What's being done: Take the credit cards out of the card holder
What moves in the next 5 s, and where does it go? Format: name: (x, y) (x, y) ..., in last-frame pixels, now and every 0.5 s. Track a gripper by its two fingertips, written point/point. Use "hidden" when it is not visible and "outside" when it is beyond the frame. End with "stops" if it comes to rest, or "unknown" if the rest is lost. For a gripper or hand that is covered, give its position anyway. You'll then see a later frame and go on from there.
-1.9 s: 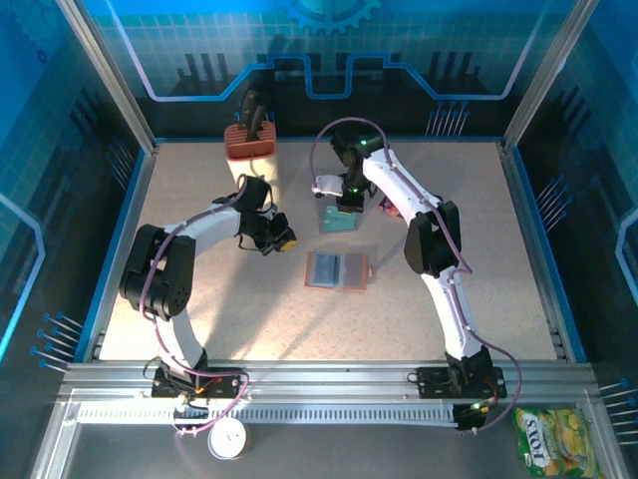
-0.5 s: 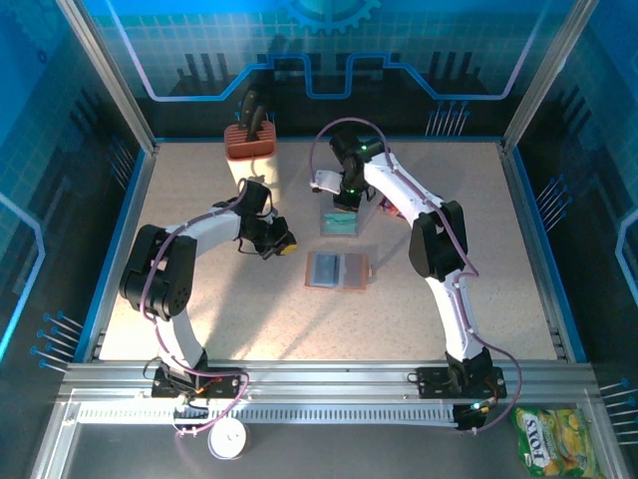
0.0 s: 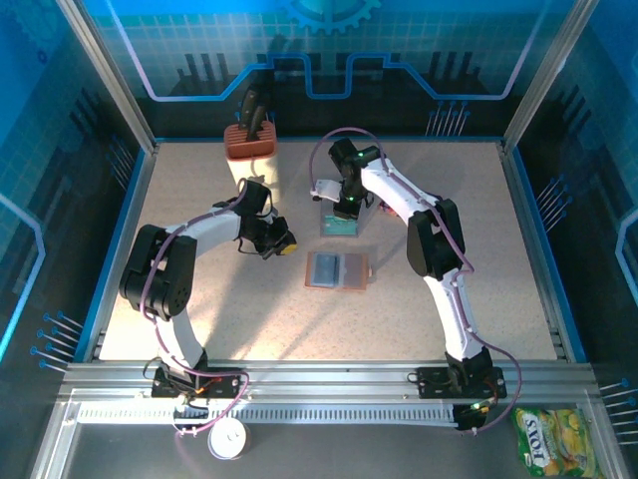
robot's left gripper: (294, 248)/(295, 247) (294, 248)/(295, 247) (304, 252)/(305, 251) (312, 268)/(312, 267) (310, 277)/(311, 277) stops
robot's right gripper: (341, 217)/(341, 215) (340, 212)/(341, 209) (330, 223)/(333, 218) (328, 239)/(333, 237) (331, 252)/(335, 252) (325, 257)/(329, 258) (321, 264)/(329, 266) (321, 267)/(330, 269) (319, 265)/(329, 268) (320, 269)/(331, 271) (326, 267)/(338, 270)

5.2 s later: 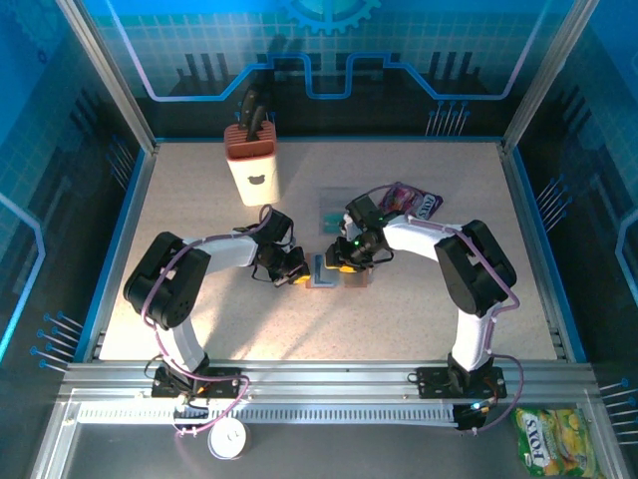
robot's left gripper: (307, 278)/(308, 278) (306, 277)/(307, 276) (316, 264)/(319, 261) (319, 264)/(323, 261) (320, 266)/(323, 263) (322, 266)/(324, 263) (327, 265)/(330, 262) (341, 262)/(345, 259) (348, 264)/(353, 260) (346, 264)/(351, 260) (325, 267)/(329, 263)
robot's right gripper: (329, 266)/(340, 269) (329, 268)/(341, 271) (330, 268)/(341, 271) (330, 268)/(341, 271) (330, 268)/(341, 271) (331, 266)/(342, 269) (339, 254)/(350, 258) (356, 253)/(367, 257) (364, 254)/(375, 259) (363, 253)/(373, 258) (338, 254)/(349, 258)

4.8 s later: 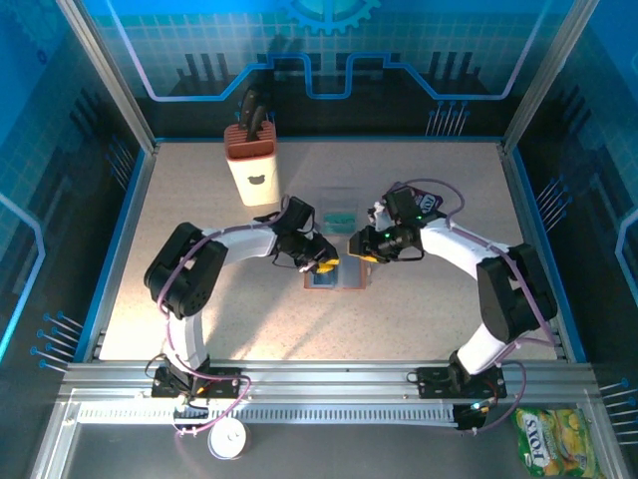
robot's left gripper: (332, 267)/(337, 263) (314, 268)/(319, 264) (315, 265)/(318, 263) (313, 270)/(314, 270) (313, 271)/(314, 270) (313, 271)/(314, 270) (313, 271)/(314, 270) (313, 271)/(313, 270) (313, 271)/(313, 270) (312, 271)/(313, 270) (319, 267)/(320, 267)
robot's right gripper: (350, 252)/(361, 256) (326, 259)/(338, 261) (326, 260)/(338, 263) (325, 262)/(338, 265) (324, 264)/(335, 267) (322, 265)/(332, 268) (322, 266)/(332, 269) (325, 267)/(336, 269) (327, 267)/(338, 269) (326, 263)/(337, 265) (331, 266)/(343, 268)

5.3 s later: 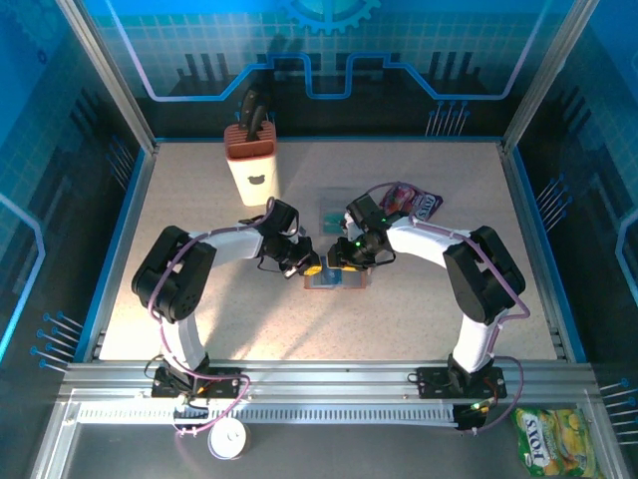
robot's right gripper: (331, 266)/(342, 268) (332, 267)/(343, 269) (332, 268)/(342, 271) (331, 268)/(341, 271) (331, 267)/(341, 271) (332, 268)/(342, 272) (330, 266)/(339, 270) (333, 267)/(338, 269) (335, 267)/(338, 268) (341, 263)/(342, 263) (346, 259)/(346, 259)

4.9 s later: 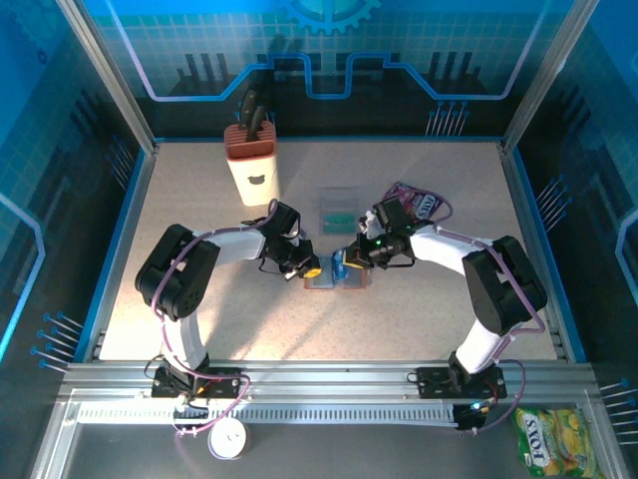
blue credit card: (340, 265) (343, 249) (338, 228) (339, 214) (340, 207) stops
robot's left gripper: (319, 273)/(319, 272) (318, 265)/(318, 264) (310, 260)/(311, 259) (305, 251)/(306, 250) (305, 247)/(306, 246) (302, 245)/(302, 244) (300, 244)/(301, 243) (300, 244)/(301, 243) (300, 245)/(301, 244) (301, 248)/(302, 247) (305, 263)/(306, 262)
robot's right gripper: (345, 262)/(346, 262) (347, 247)/(348, 247) (343, 225)/(344, 225) (342, 212)/(343, 211) (341, 201)/(341, 200) (341, 197)/(341, 196) (343, 199)/(343, 199) (346, 197)/(346, 192) (342, 197)/(343, 194) (340, 204)/(344, 200) (341, 229)/(341, 229)

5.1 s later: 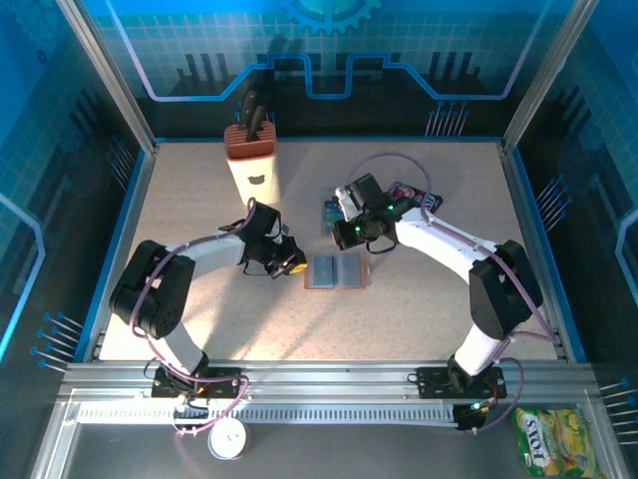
robot's left gripper: (305, 266)/(306, 265) (308, 271)/(309, 271) (307, 274)/(307, 274) (306, 276)/(306, 276) (306, 276)/(306, 276) (305, 276)/(305, 276) (305, 276)/(305, 276) (307, 266)/(309, 265) (318, 268)/(322, 265) stops
robot's right gripper: (337, 238)/(338, 238) (334, 264)/(334, 264) (328, 268)/(329, 268) (320, 267)/(326, 268) (319, 271)/(327, 273) (321, 272)/(330, 273) (325, 270)/(334, 272) (331, 273)/(338, 274) stops

